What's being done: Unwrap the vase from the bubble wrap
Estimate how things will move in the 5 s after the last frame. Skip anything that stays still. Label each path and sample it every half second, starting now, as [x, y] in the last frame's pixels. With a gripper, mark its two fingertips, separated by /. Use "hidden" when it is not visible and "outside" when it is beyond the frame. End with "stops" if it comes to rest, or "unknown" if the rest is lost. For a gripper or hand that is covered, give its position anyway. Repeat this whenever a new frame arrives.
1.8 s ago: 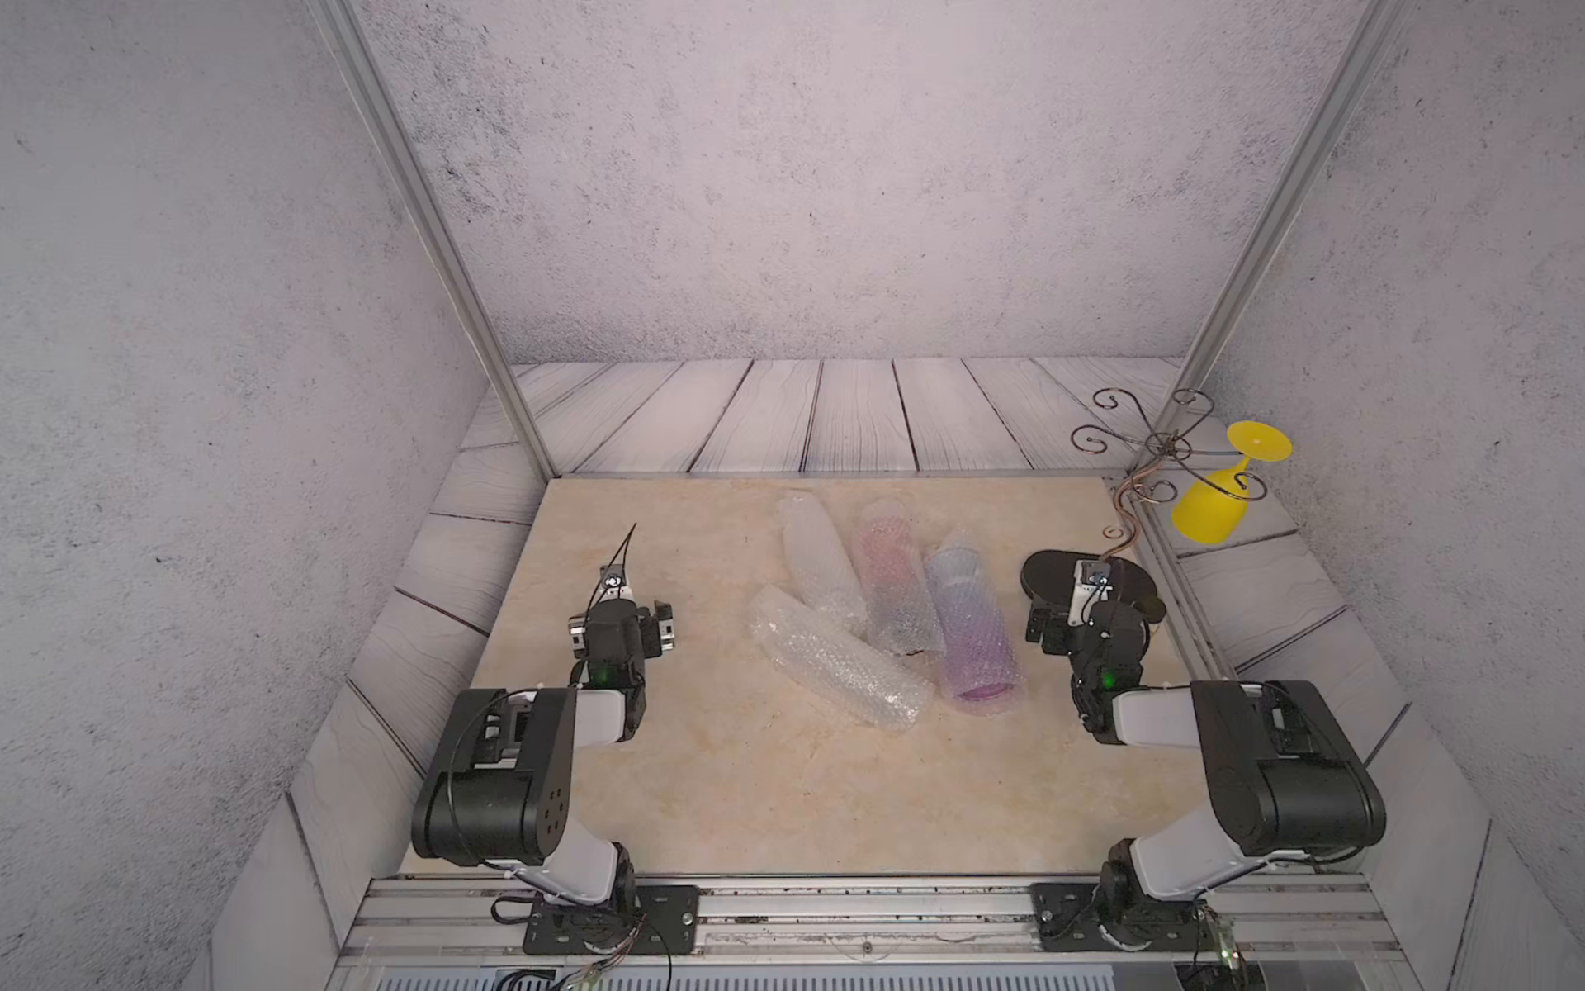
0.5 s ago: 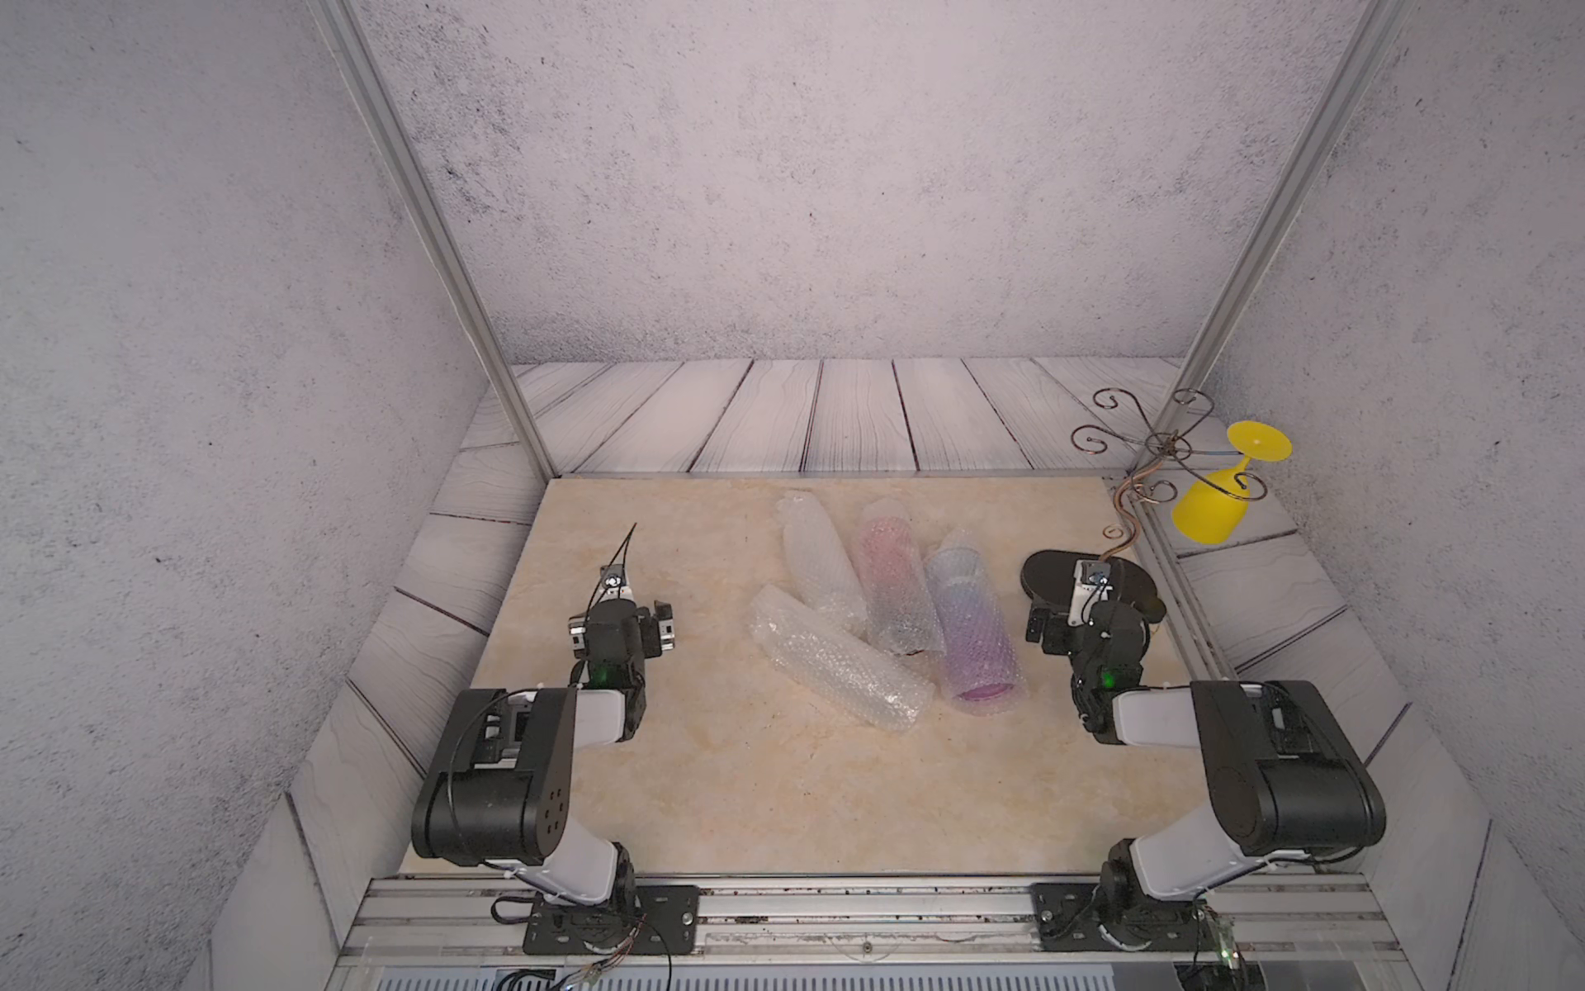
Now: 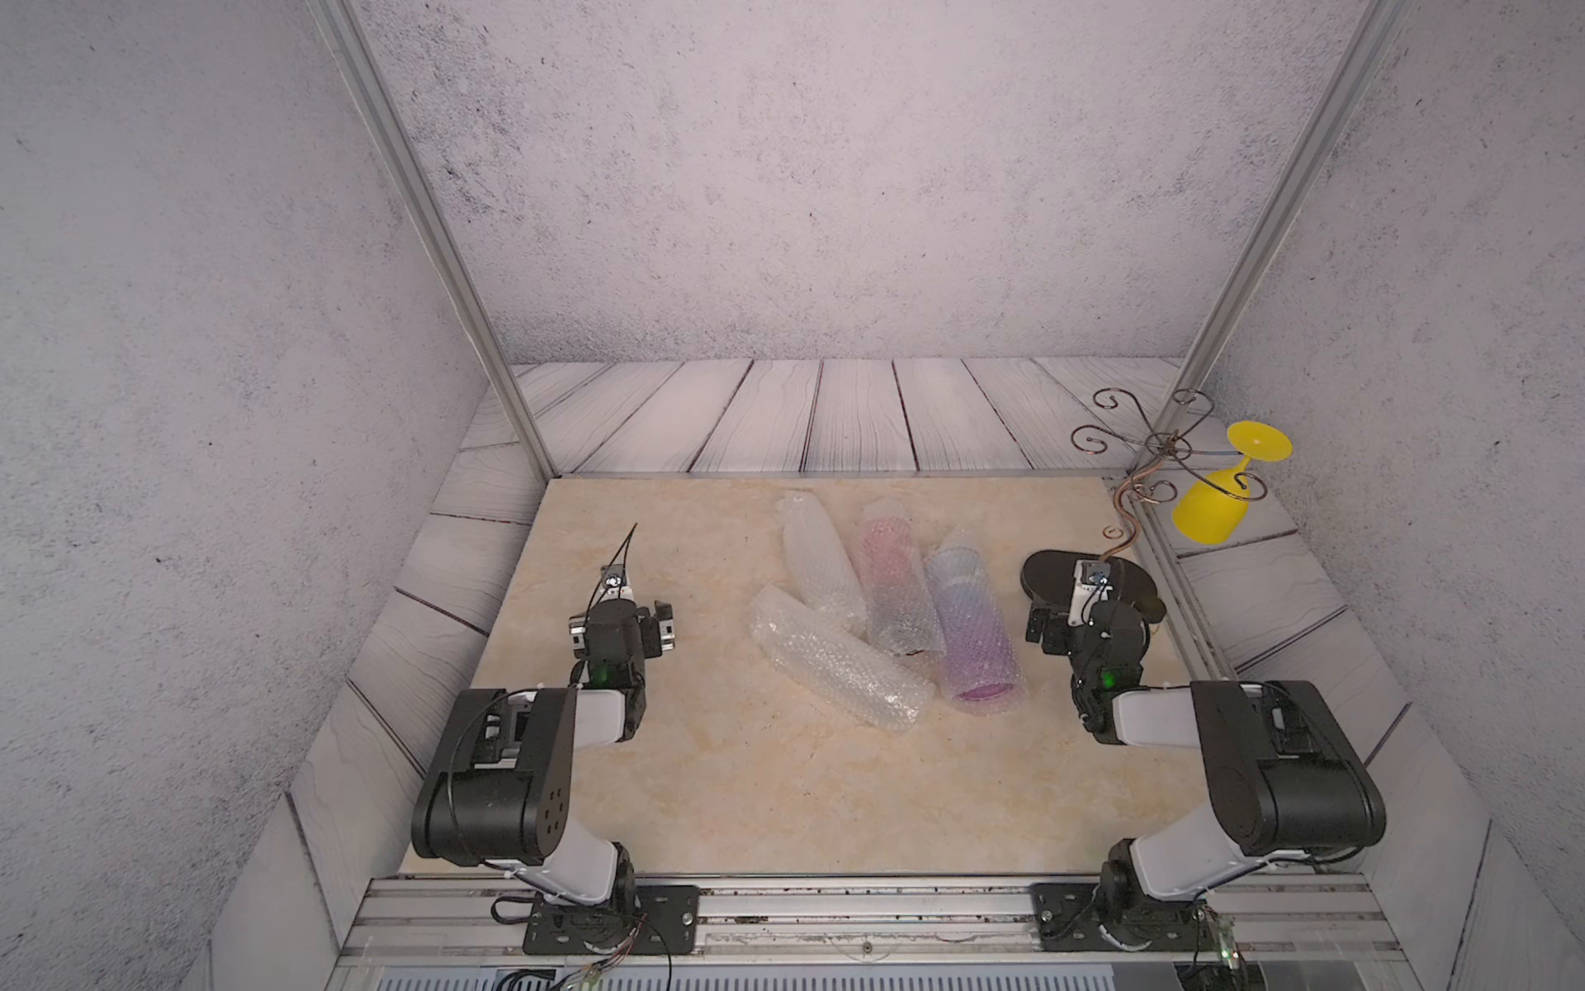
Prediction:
clear glass vase: [840, 657] [840, 657] [840, 657] [840, 657] [840, 657] [840, 657] [839, 657] [835, 657] [825, 653] [804, 647] [802, 648]
clear bubble wrap sheet: [840, 657] [840, 657] [840, 657] [840, 657] [840, 657] [840, 657] [839, 657] [835, 657] [825, 653] [804, 647] [802, 648]
yellow plastic goblet: [1228, 486] [1228, 486] [1228, 486] [1226, 466] [1166, 471] [1161, 467] [1159, 466] [1170, 476] stops
robot's left gripper: [592, 614]/[653, 605] [592, 614]/[654, 605] [583, 608]/[646, 597] [617, 605]/[677, 580] [721, 685]/[776, 667] [720, 704]/[775, 677] [730, 728]/[784, 700] [730, 733]/[786, 717] [729, 740]/[780, 725] [724, 748]/[769, 732] [721, 755]/[766, 738]
robot's right gripper: [1037, 599]/[1099, 603] [1037, 599]/[1099, 603] [1040, 600]/[1103, 605] [1052, 536]/[1121, 546] [955, 662]/[1016, 655] [939, 721]/[990, 708] [901, 732]/[945, 719] [871, 723]/[912, 716] [863, 716]/[884, 712] [821, 729]/[857, 719] [831, 739]/[866, 726]

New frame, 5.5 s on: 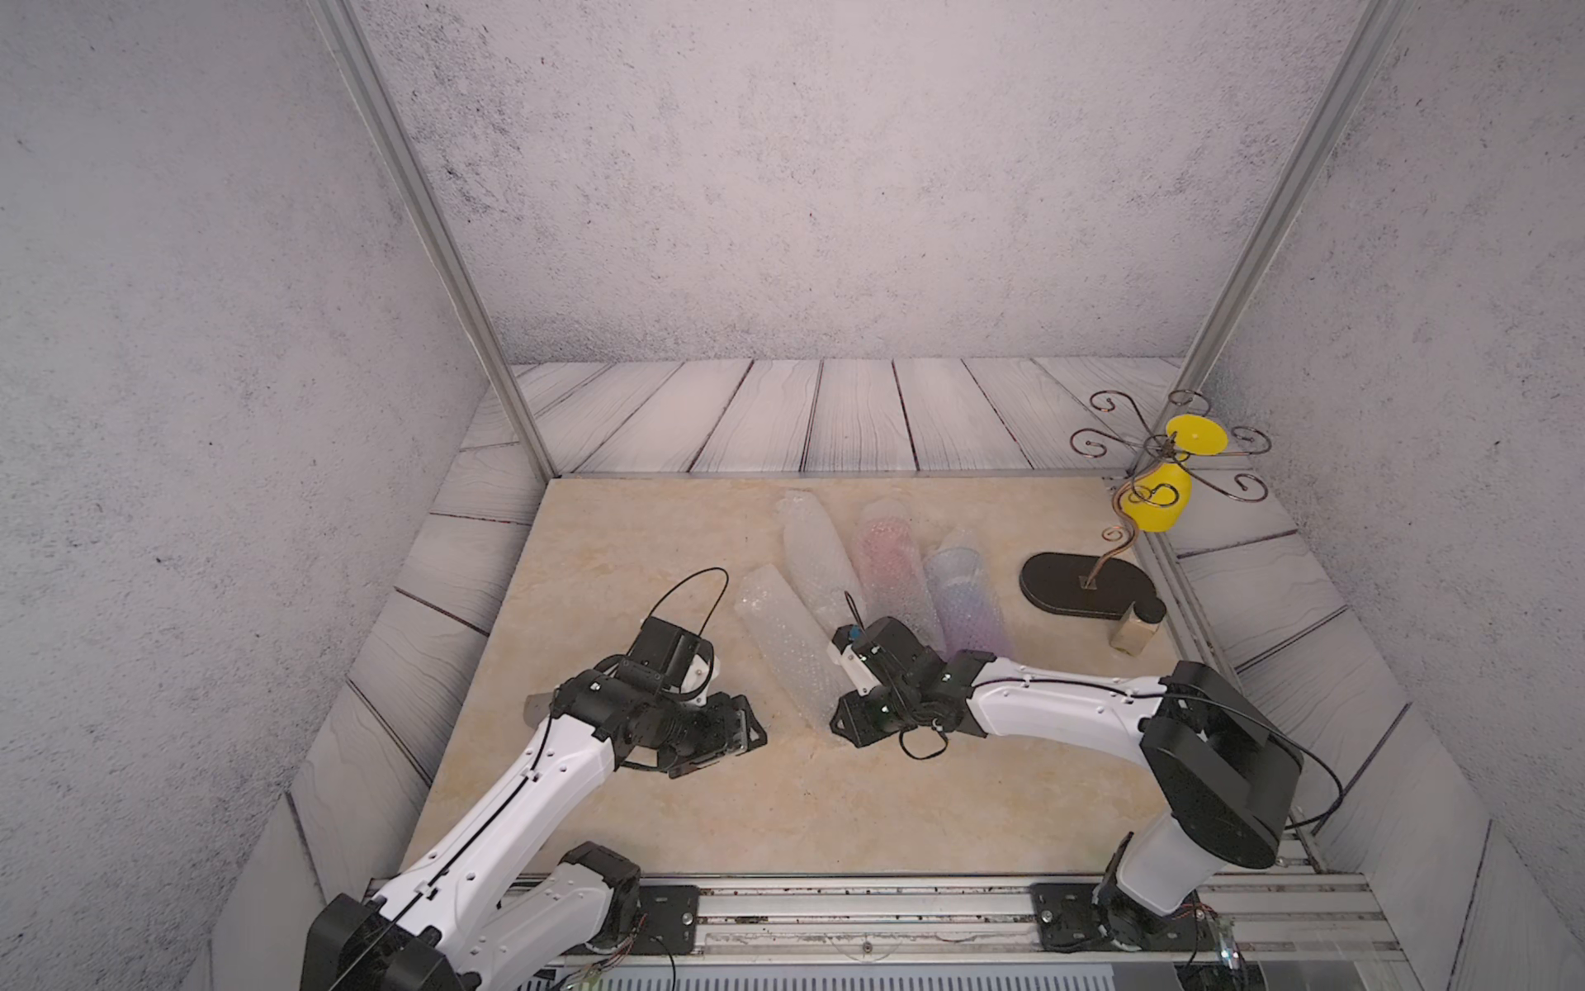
clear glass vase: [800, 649] [805, 657] [810, 664] [810, 661] [810, 661] [810, 661] [812, 665] [808, 679] [803, 692] stops
clear bubble wrap sheet: [800, 649] [805, 657] [810, 664] [810, 661] [810, 661] [810, 661] [812, 667] [808, 682] [802, 694] stops
robot's left gripper: [721, 756]/[765, 740] [725, 765]/[771, 754] [748, 768]/[790, 765] [782, 764]/[820, 763] [794, 757]/[824, 753] [807, 769]/[836, 765] [831, 764]/[835, 763] [821, 768]/[822, 768] [763, 781]/[764, 781] [748, 797]/[749, 797] [703, 786]/[756, 776]
robot's right gripper: [832, 726]/[843, 722] [834, 722]/[835, 721] [839, 743]/[840, 742] [831, 743]/[832, 743] [831, 745]/[832, 745] [833, 749]/[834, 749] [838, 751]/[839, 751] [841, 753]/[842, 753] [837, 752]/[838, 752] [851, 767]/[875, 763] [797, 684]/[847, 664]

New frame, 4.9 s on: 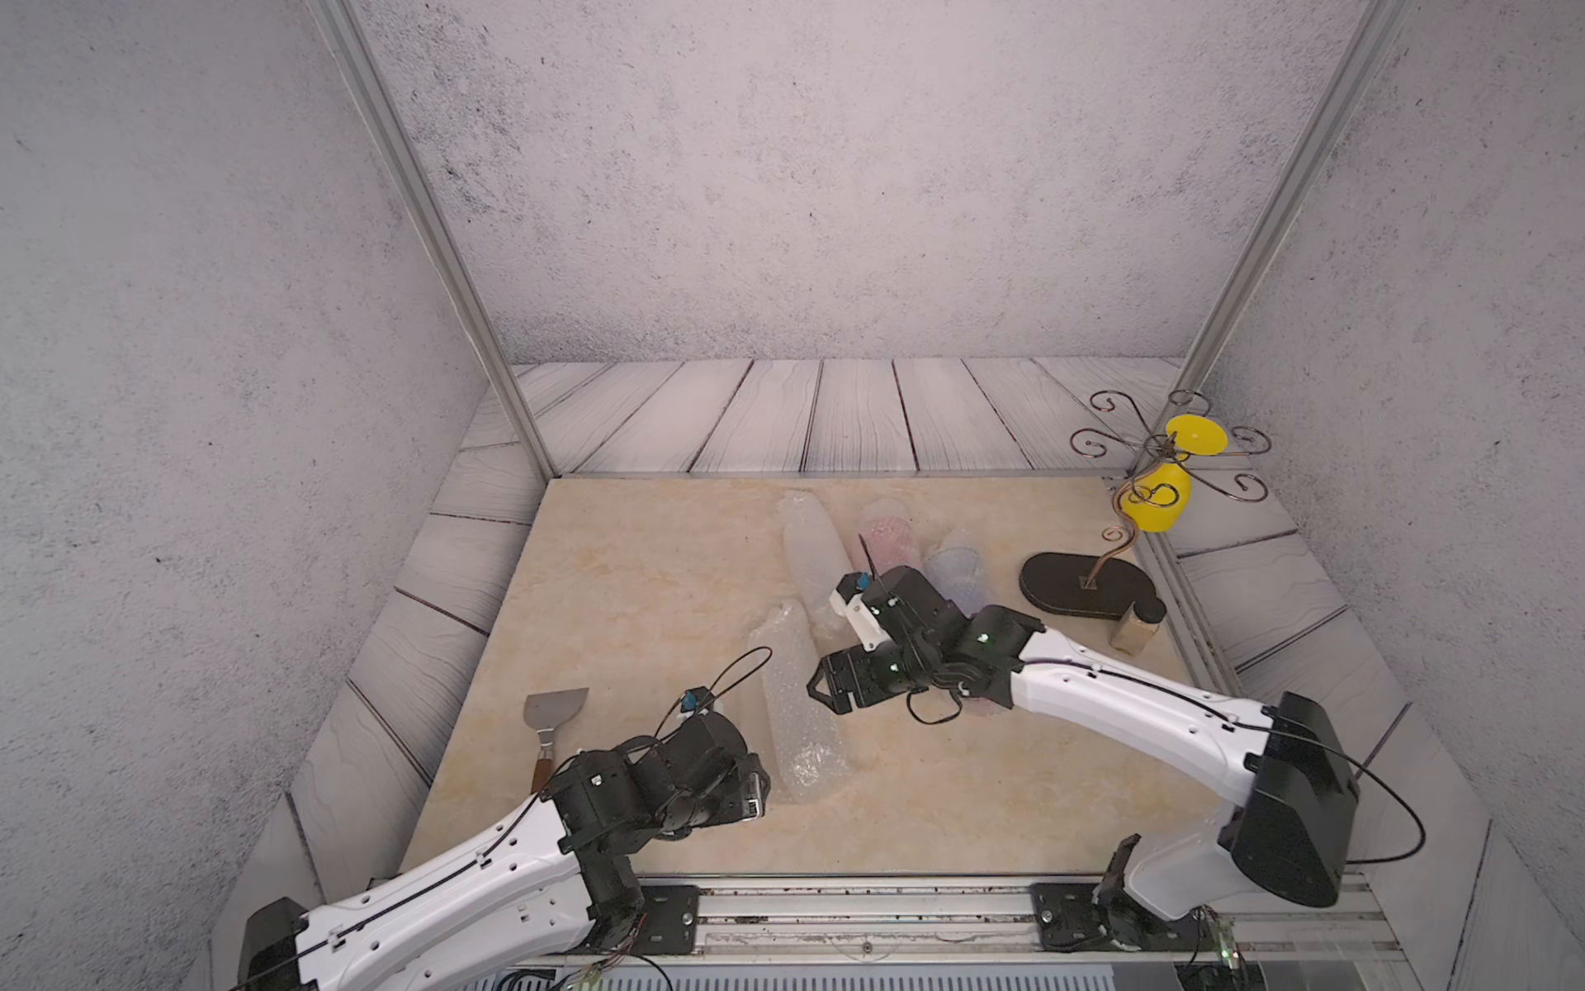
robot's left gripper: [714, 792]/[766, 783] [670, 758]/[718, 741] [713, 676]/[755, 666] [723, 668]/[757, 658] [734, 657]/[761, 649] [739, 652]/[763, 645] [739, 667]/[762, 660] [747, 666]/[759, 662] [735, 676]/[751, 671] [746, 679]/[748, 679] [732, 689]/[734, 689]
robot's right gripper: [810, 691]/[858, 674] [794, 689]/[842, 669] [790, 704]/[833, 685] [788, 679]/[834, 659] [786, 667]/[830, 654] [786, 681]/[824, 671] [787, 682]/[812, 677] [802, 679]/[808, 677] [818, 683]/[819, 683] [823, 688]/[824, 688] [830, 693]/[837, 690]

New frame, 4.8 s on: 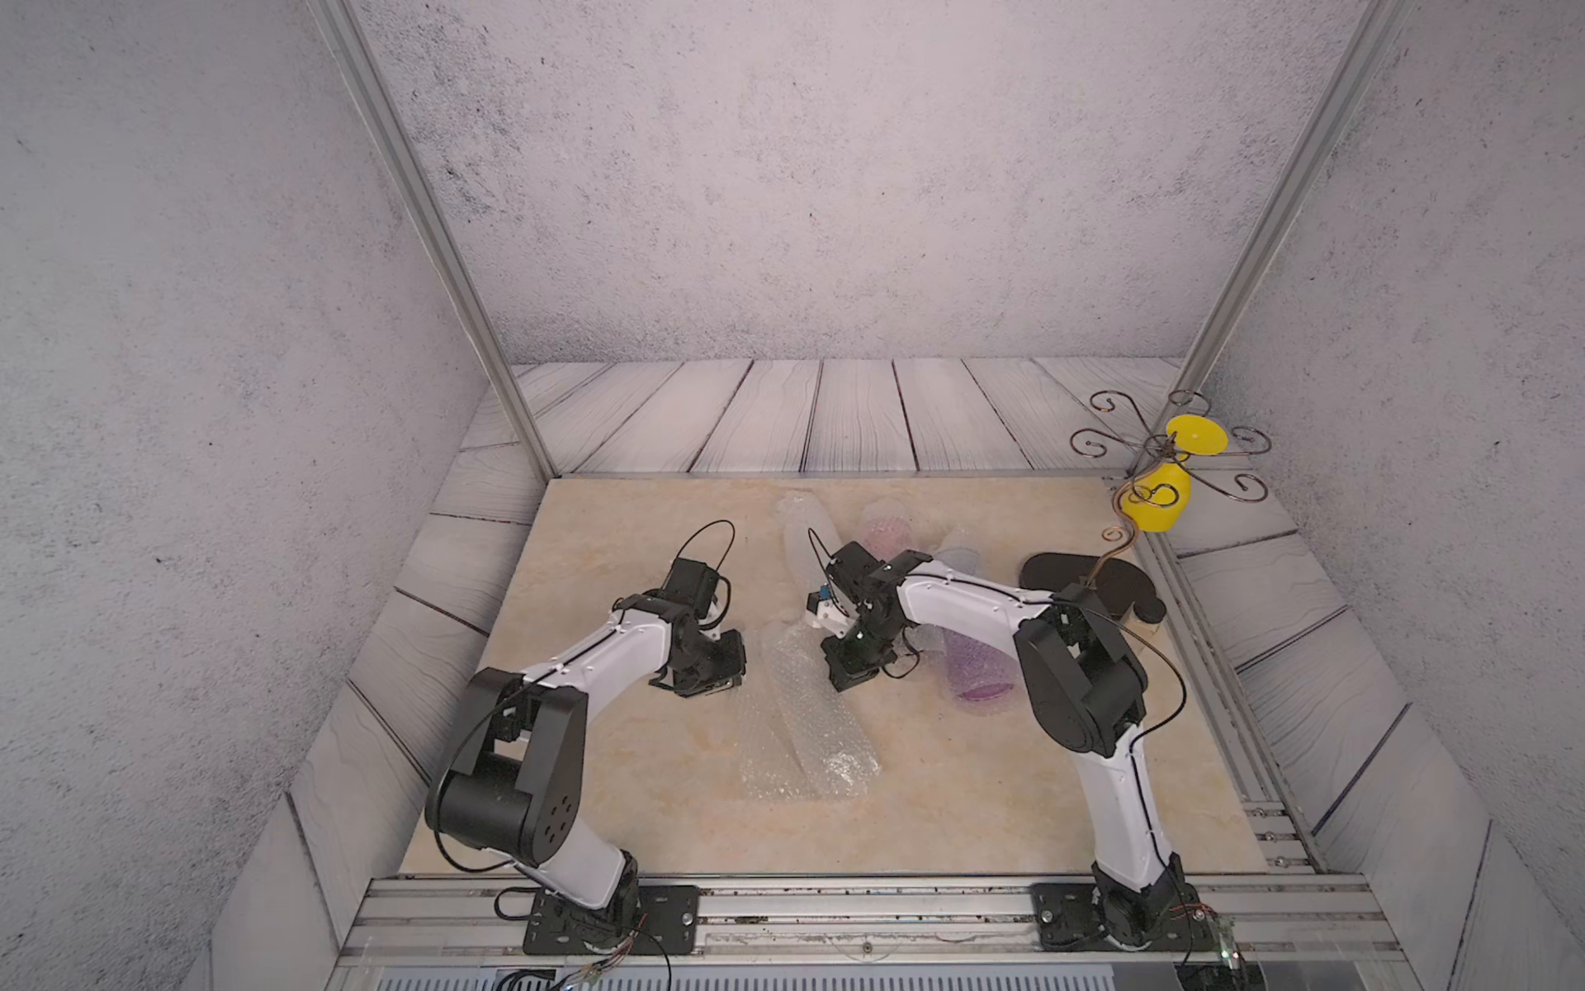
clear glass vase: [822, 711] [817, 711] [811, 711] [807, 711] [805, 711] [802, 709] [795, 706] [790, 706] [785, 706] [763, 706] [752, 704]
clear bubble wrap sheet: [807, 714] [803, 714] [798, 715] [795, 716] [792, 718] [790, 718] [788, 709] [783, 710] [778, 711] [758, 709] [749, 703]
robot's left gripper: [738, 682]/[739, 681] [732, 691]/[733, 691] [729, 688]/[730, 688] [724, 688]/[725, 688] [723, 691]/[724, 691] [713, 694]/[714, 694] [692, 699]/[693, 698] [685, 698]/[686, 697] [685, 697]/[686, 696] [666, 688]/[667, 687] [653, 682]/[654, 682]
robot's right gripper: [830, 692]/[831, 691] [827, 686]/[862, 668] [802, 708]/[837, 673] [800, 716]/[830, 687] [791, 723]/[824, 691] [802, 706]/[811, 696] [860, 691]/[879, 681] [826, 647]/[868, 618] [806, 697]/[837, 657] [852, 680]/[857, 673] [849, 702]/[876, 671]

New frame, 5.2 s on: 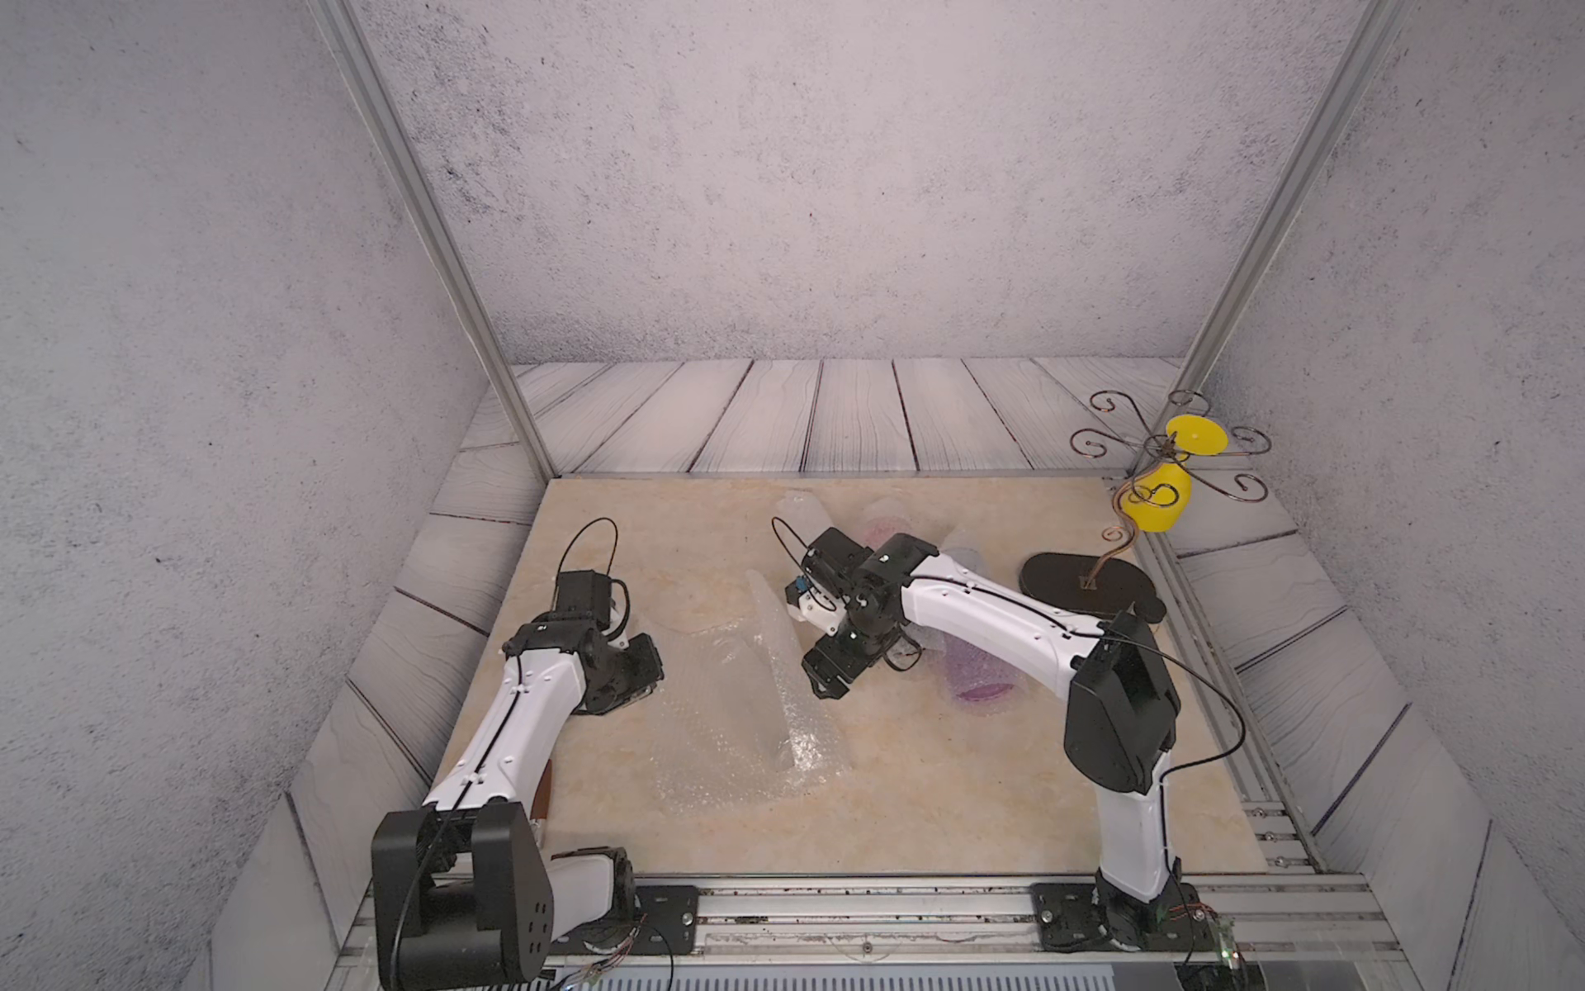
clear glass vase: [748, 704] [745, 704] [742, 704] [763, 706] [736, 709] [736, 709] [736, 709] [736, 709] [735, 710] [728, 702] [717, 692]
robot's left gripper: [652, 684]/[653, 684] [652, 683]/[653, 682] [652, 680]/[653, 680] [636, 692]/[637, 692] [585, 682]/[632, 659] [661, 657]/[711, 639] [697, 671]/[744, 653] [708, 684]/[751, 669] [710, 679]/[751, 666] [708, 657]/[752, 651] [696, 648]/[743, 648]
robot's right gripper: [818, 694]/[855, 657] [769, 670]/[808, 640] [793, 676]/[803, 669] [841, 708]/[842, 707] [821, 709]/[855, 691] [831, 657]/[877, 622] [847, 669]/[895, 632] stops

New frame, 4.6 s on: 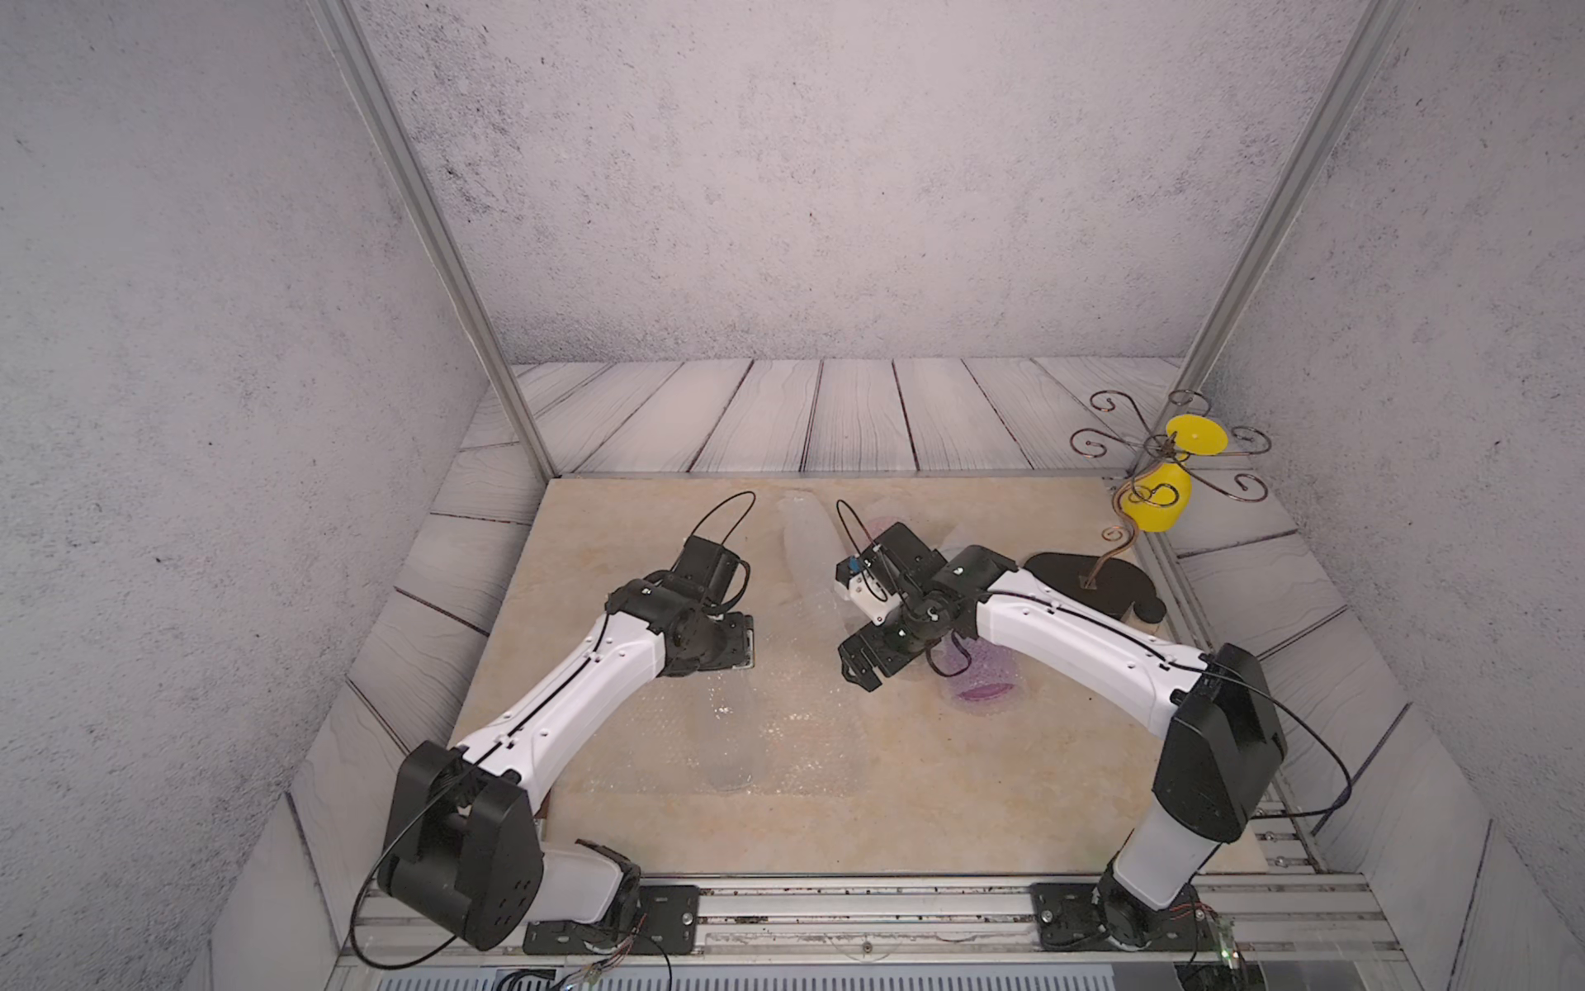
clear glass vase: [723, 701] [715, 690] [705, 641] [689, 550] [671, 493] [659, 483] [658, 484] [652, 485] stops
robot's left gripper: [702, 655]/[747, 651] [695, 647]/[742, 647] [681, 603]/[730, 605] [669, 489]/[713, 486] [638, 459]/[679, 458] [632, 443]/[670, 443] [629, 446]/[667, 444] [617, 451]/[665, 449] [613, 452]/[662, 452] [609, 478]/[660, 476] [609, 548]/[661, 533]
robot's right gripper: [847, 674]/[894, 639] [855, 665]/[904, 628] [852, 651]/[899, 611] [854, 655]/[900, 613] [847, 655]/[892, 614] [847, 665]/[892, 625] [841, 661]/[885, 621] stops

